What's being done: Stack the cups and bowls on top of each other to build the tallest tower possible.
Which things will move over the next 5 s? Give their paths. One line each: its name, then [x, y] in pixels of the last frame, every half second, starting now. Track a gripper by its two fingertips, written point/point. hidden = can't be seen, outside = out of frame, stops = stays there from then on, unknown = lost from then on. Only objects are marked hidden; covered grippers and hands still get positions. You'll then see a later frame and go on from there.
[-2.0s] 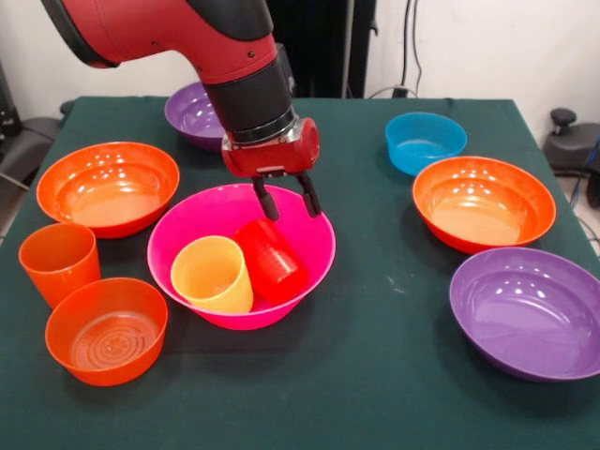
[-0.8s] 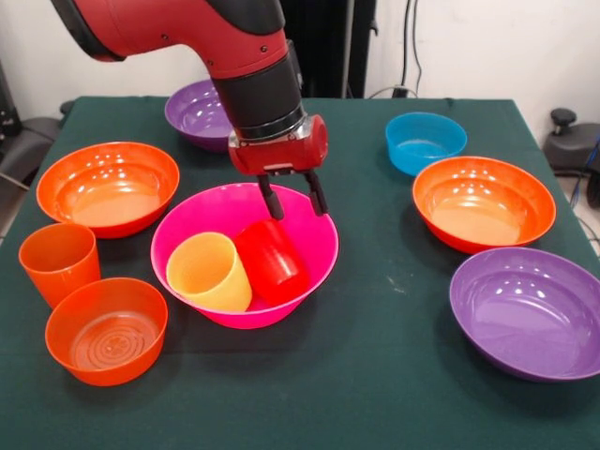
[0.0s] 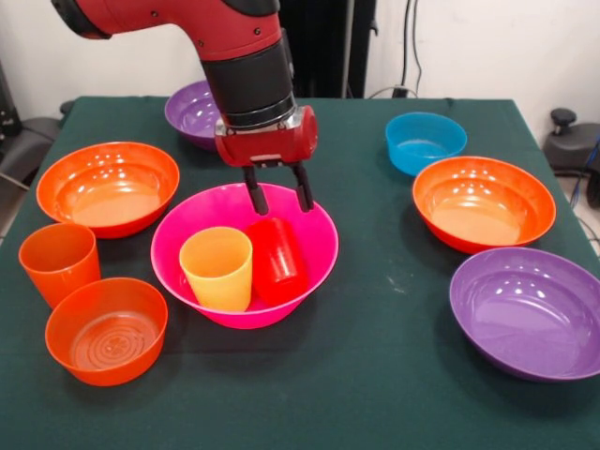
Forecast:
red cup: [275, 261] [275, 261] [274, 263] [274, 264] [278, 262] [292, 264] [307, 244] [255, 224] [219, 242] [237, 249] [248, 249]
yellow cup: [217, 269] [217, 269] [213, 270] [211, 269] [217, 269] [232, 272] [240, 274] [202, 277] [160, 285] [173, 283] [181, 277]
large pink bowl: [245, 255] [245, 255] [245, 256] [245, 256] [245, 256] [260, 260] [266, 260] [248, 266] [207, 276] [208, 275] [213, 270]
small orange bowl: [107, 331] [107, 331] [107, 331] [107, 331] [107, 331] [107, 331] [107, 331] [107, 331] [73, 345] stops
gripper: [306, 212]/[273, 215] [304, 212]/[271, 214] [299, 224]/[267, 227] [290, 239]/[260, 242] [319, 243]/[289, 249] [322, 254]/[322, 254] [341, 239]/[341, 239] [300, 216]/[300, 216] [256, 231]/[256, 231] [265, 244]/[265, 244] [279, 245]/[279, 245]

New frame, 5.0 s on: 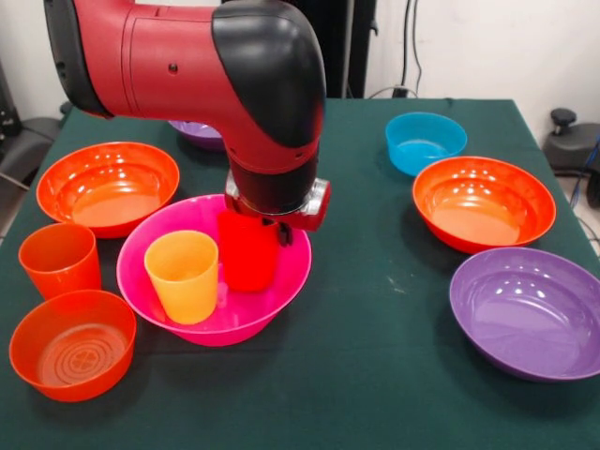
red cup: [248, 249] [252, 252] [257, 253] [267, 258] stops
yellow cup: [182, 277] [184, 276] [193, 272] [201, 268] stops
large pink bowl: [214, 269] [215, 269] [225, 266] [232, 263] stops
gripper: [281, 249]/[281, 249] [285, 251]/[285, 251] [302, 255]/[269, 247] [302, 254]/[269, 246] [297, 248]/[262, 239] [287, 231]/[249, 221] [297, 205]/[259, 196] [305, 205]/[269, 197] [314, 203]/[280, 195] [312, 171]/[280, 164] [299, 152]/[270, 145]

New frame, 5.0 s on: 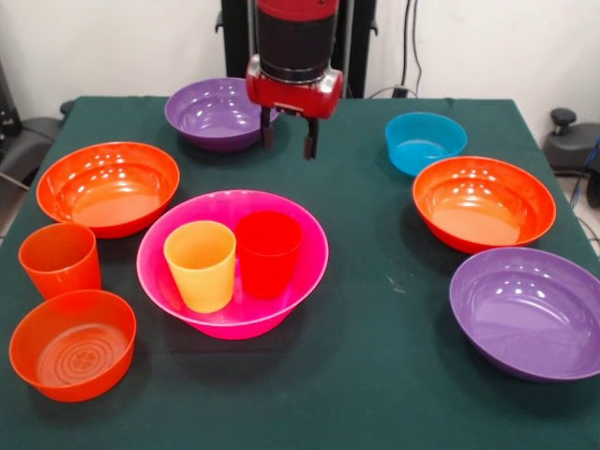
purple bowl: [223, 114] [223, 114] [223, 114] [223, 114] [224, 114] [230, 114] [245, 112] stops
gripper: [306, 160]/[275, 153] [297, 148]/[269, 141] [304, 128]/[279, 121] [306, 114]/[281, 107] [274, 106]/[250, 98] [270, 117]/[246, 109] [273, 119]/[250, 112] [274, 119]/[251, 112] [278, 118]/[255, 111] stops

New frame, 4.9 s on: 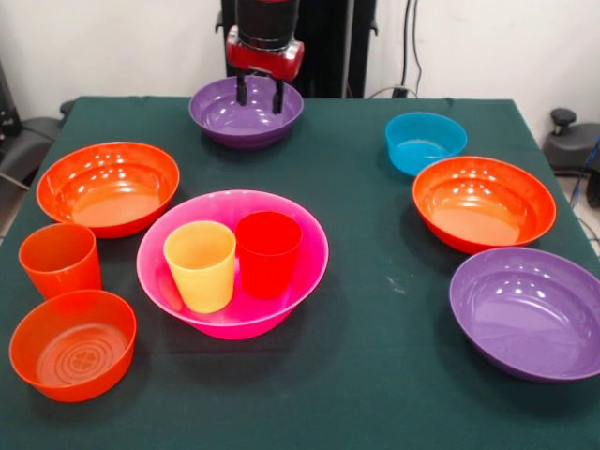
purple bowl: [246, 112] [246, 112] [253, 112] [258, 112] [265, 116] [269, 118] [274, 120] stops
gripper: [275, 114]/[250, 107] [292, 116]/[266, 111] [305, 120]/[279, 115] [310, 120]/[284, 116] [315, 118]/[289, 114] [324, 117]/[298, 114] [332, 118]/[305, 115] [338, 116]/[311, 113] [341, 114]/[314, 112] [345, 108]/[319, 105] [344, 106]/[319, 102]

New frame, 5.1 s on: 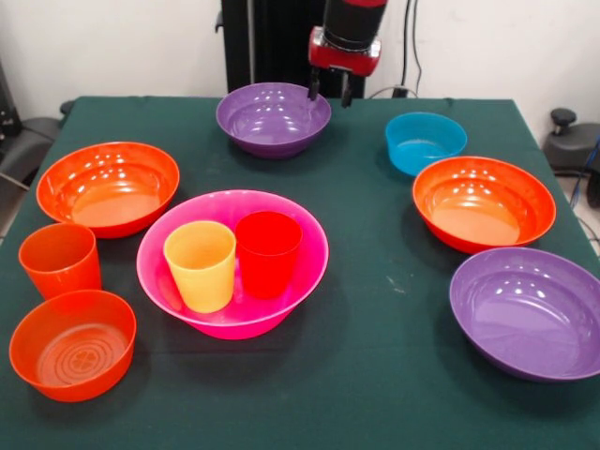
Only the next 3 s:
purple bowl: [274, 120] [274, 120] [271, 121] [256, 124] [249, 125] [242, 117] [247, 91]
gripper: [344, 107]/[319, 102] [339, 107]/[314, 100] [327, 115]/[303, 106] [318, 126]/[294, 117] [309, 133]/[285, 123] [297, 129]/[297, 129] [302, 97]/[302, 97]

